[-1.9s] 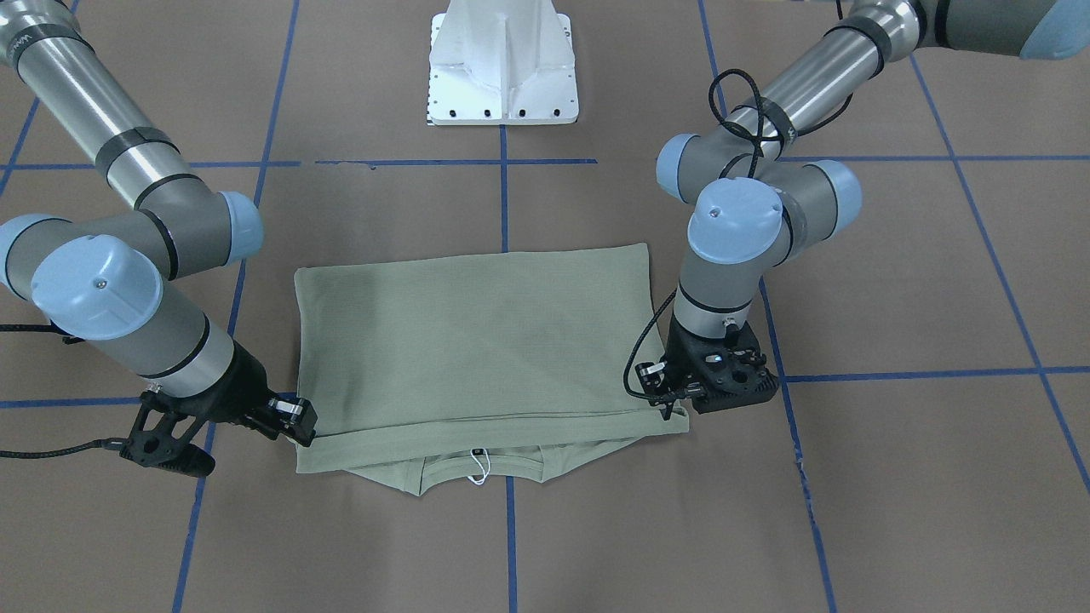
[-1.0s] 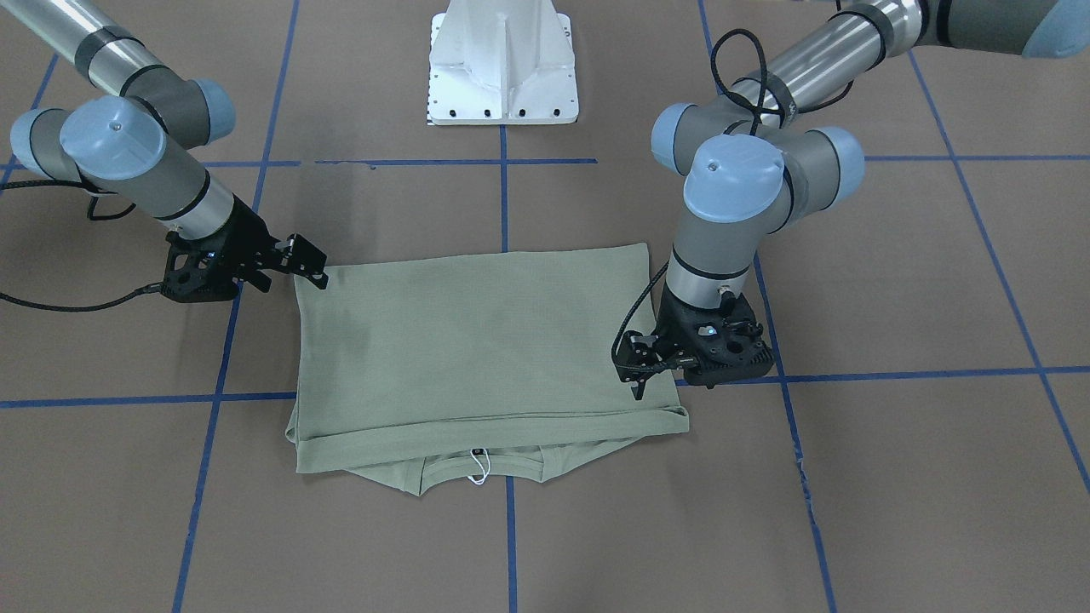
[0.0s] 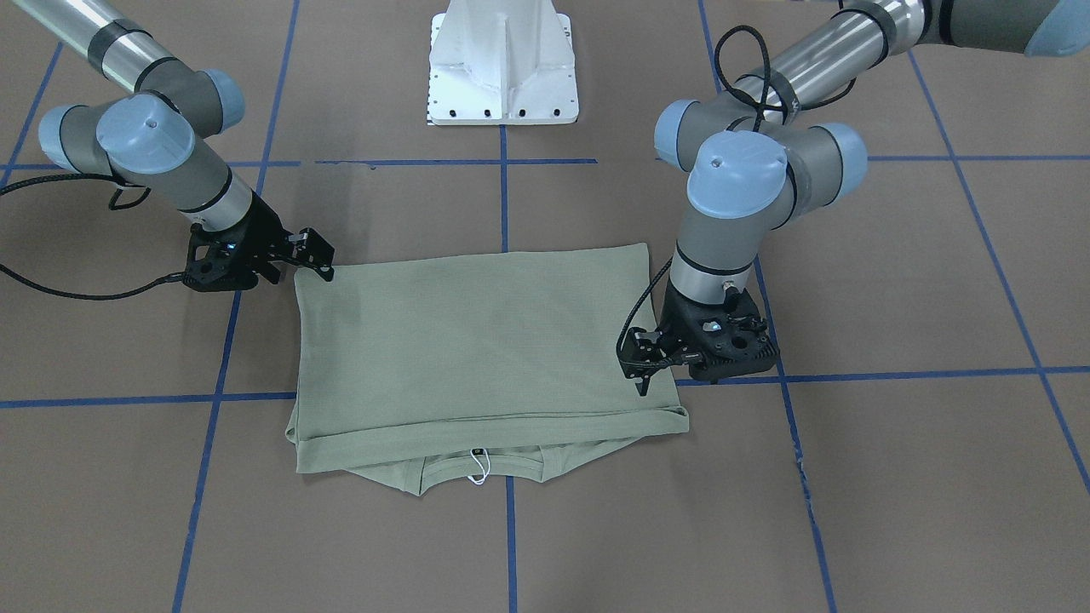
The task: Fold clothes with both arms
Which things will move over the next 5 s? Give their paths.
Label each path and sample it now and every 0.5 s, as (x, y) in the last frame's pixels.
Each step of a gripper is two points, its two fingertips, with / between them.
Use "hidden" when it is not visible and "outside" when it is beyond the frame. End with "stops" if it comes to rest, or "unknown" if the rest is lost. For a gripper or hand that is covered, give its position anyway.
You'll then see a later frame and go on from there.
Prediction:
olive green shirt: (482, 361) (482, 361) (480, 359) (463, 339) (403, 255) (381, 225) stops
robot's left gripper: (707, 380)/(642, 390) (713, 380)/(649, 390) (712, 379)/(648, 389) (711, 379)/(647, 389) (709, 378)/(645, 389) (692, 366)/(628, 375) (631, 293)/(573, 297) (581, 227)/(529, 234) (577, 211)/(531, 223) (575, 210)/(537, 223) (557, 216)/(550, 218)
robot's right gripper: (329, 278)/(280, 281) (329, 281)/(287, 283) (315, 280)/(312, 280) (313, 225)/(312, 225) (310, 103)/(309, 104) (321, 54)/(310, 56) (323, 84)/(281, 94) (281, 123)/(236, 133) (277, 133)/(231, 143) stops

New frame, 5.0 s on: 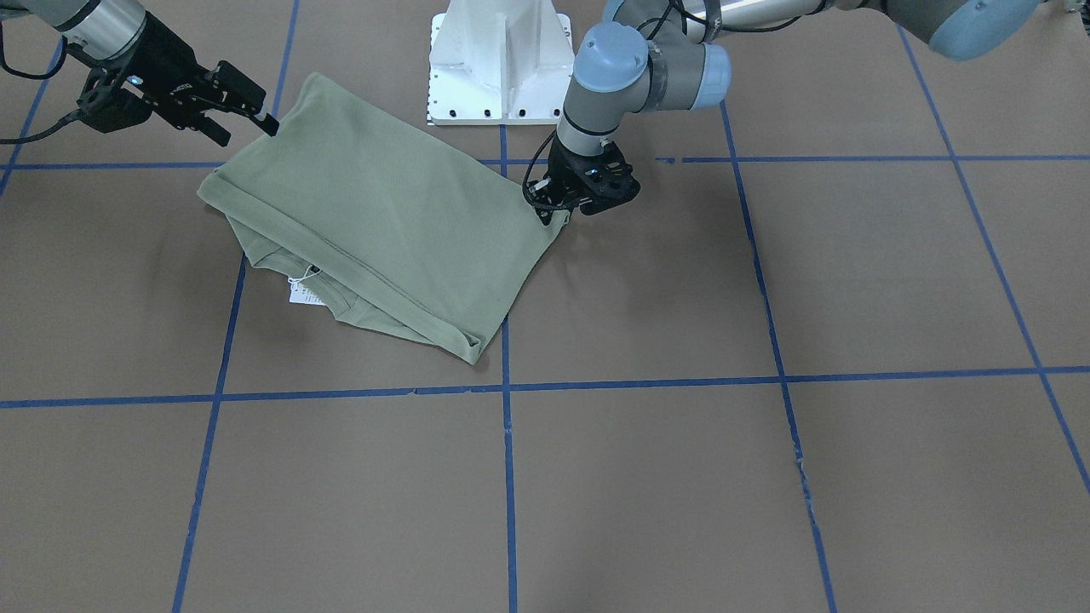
olive green shirt: (381, 225) (400, 239) (418, 253) (436, 267) (453, 303) (470, 339) (483, 365) (487, 369) (491, 373) stops
robot's left gripper: (556, 216)/(550, 217) (558, 226)/(555, 227) (588, 271)/(584, 272) (600, 313)/(596, 314) (622, 381)/(618, 381) (622, 450)/(618, 451) (601, 501)/(597, 502) (623, 517)/(583, 522) (665, 485)/(598, 489) (713, 409)/(647, 407) (723, 327)/(654, 321)
robot's right gripper: (276, 133)/(230, 144) (269, 139)/(224, 150) (275, 145)/(230, 157) (279, 149)/(234, 162) (278, 152)/(233, 164) (277, 152)/(232, 164) (275, 155)/(230, 166) (267, 172)/(221, 180) (282, 194)/(229, 202) (368, 217)/(306, 224) (426, 227)/(366, 238)

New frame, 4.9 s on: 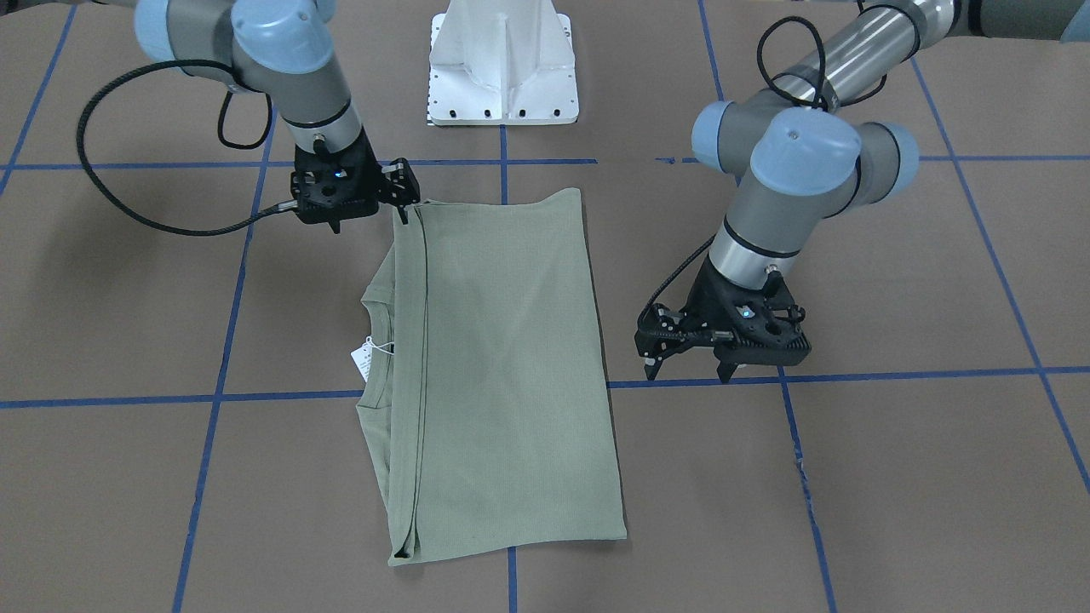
robot's left gripper: (721, 345)/(653, 340) (727, 293)/(658, 286) (723, 290)/(655, 283) (721, 290)/(653, 283) (716, 289)/(648, 282) (711, 288)/(644, 280) (706, 286)/(639, 278) (705, 286)/(639, 278) (710, 288)/(643, 281) stops
robot's right gripper: (420, 225)/(360, 235) (432, 228)/(377, 243) (428, 230)/(373, 244) (424, 231)/(370, 245) (411, 235)/(356, 248) (383, 235)/(327, 247) (355, 233)/(298, 246) (356, 244)/(298, 258) (402, 258)/(345, 275) (397, 256)/(342, 272) (388, 255)/(333, 271)

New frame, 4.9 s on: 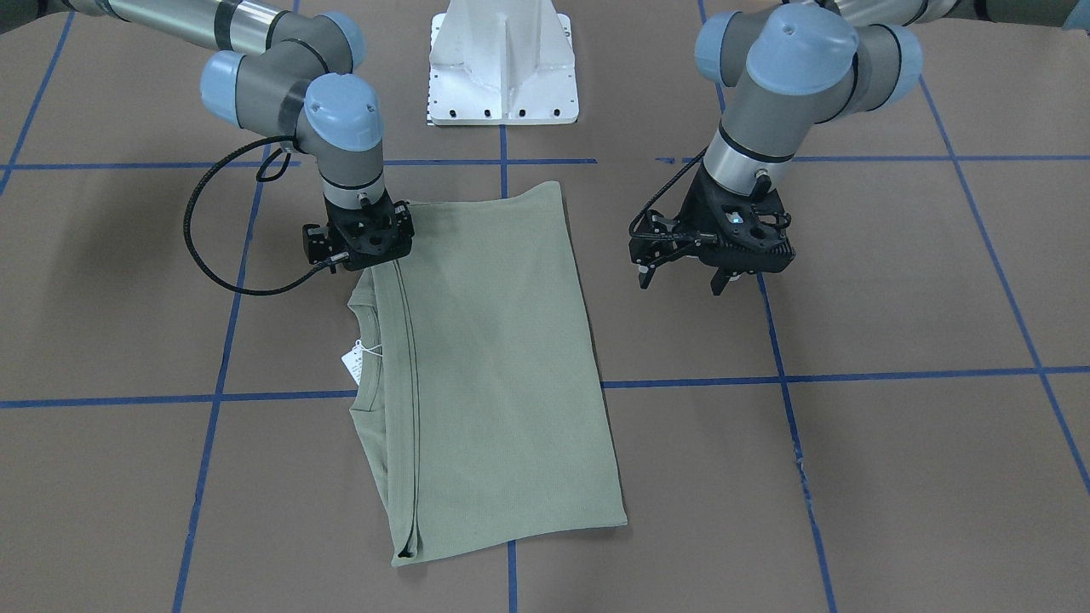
robot's left gripper: (711, 291)/(645, 284) (710, 292)/(644, 285) (704, 293)/(638, 287) (701, 294)/(636, 287) (702, 290)/(636, 282) (703, 286)/(635, 276) (703, 286)/(635, 277) (704, 287)/(636, 278) (702, 287)/(635, 278) (651, 253)/(592, 248) (585, 195)/(536, 197)
robot's right gripper: (390, 255)/(335, 271) (381, 261)/(324, 276) (354, 269)/(296, 284) (337, 277)/(277, 292) (367, 292)/(304, 308) (400, 345)/(338, 363) (393, 379)/(331, 397) (360, 400)/(295, 421) (362, 404)/(295, 426) (372, 361)/(306, 385) (352, 297)/(285, 320)

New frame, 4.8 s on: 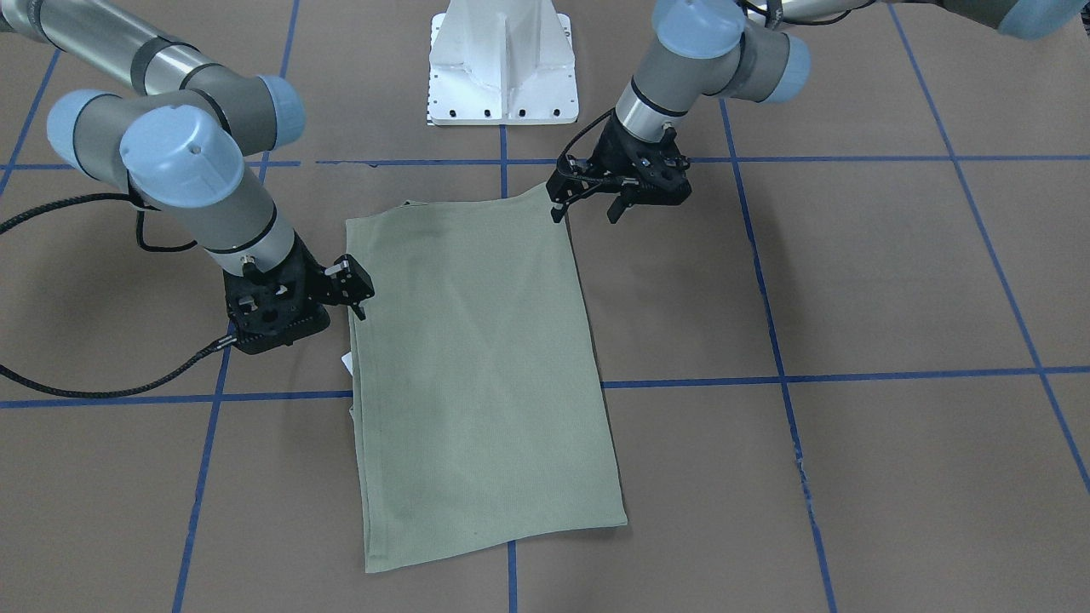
robot's left gripper: (609, 221)/(557, 219) (571, 182)/(523, 186) (570, 187)/(523, 193) (570, 194)/(527, 200) (563, 198)/(525, 203) (548, 202)/(536, 204) (543, 197)/(542, 197) (539, 183)/(537, 183) stops
robot's right gripper: (361, 319)/(294, 342) (345, 289)/(280, 313) (343, 291)/(278, 314) (343, 294)/(278, 316) (342, 295)/(277, 317) (342, 296)/(277, 318) (351, 290)/(286, 308) (396, 247)/(337, 247) (421, 219)/(371, 207) stops

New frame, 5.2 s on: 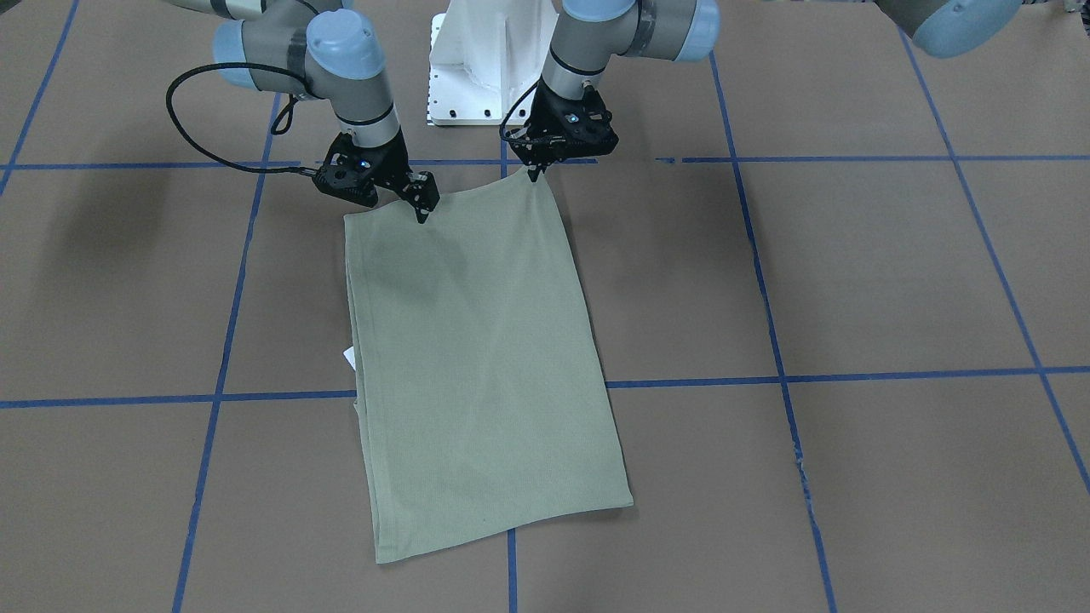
olive green shirt: (479, 366) (479, 365) (479, 364) (480, 362) (484, 323) (488, 282) (491, 275) (492, 301) (494, 326) (496, 330) (498, 334)
robot's left gripper: (535, 178)/(534, 179) (535, 179)/(534, 179) (537, 180)/(535, 180) (538, 179)/(537, 179) (541, 152)/(540, 152) (542, 96)/(541, 96) (544, 97)/(543, 97) (567, 154)/(566, 154) (583, 241)/(582, 241) (597, 294)/(595, 295) (594, 319)/(593, 319)
robot's right gripper: (420, 221)/(375, 207) (414, 222)/(382, 211) (403, 218)/(399, 217) (410, 211)/(406, 210) (424, 176)/(420, 176) (433, 130)/(429, 129) (428, 148)/(424, 147) (426, 203)/(422, 202) (435, 261)/(431, 260) (451, 309)/(447, 308) (458, 342)/(454, 341)

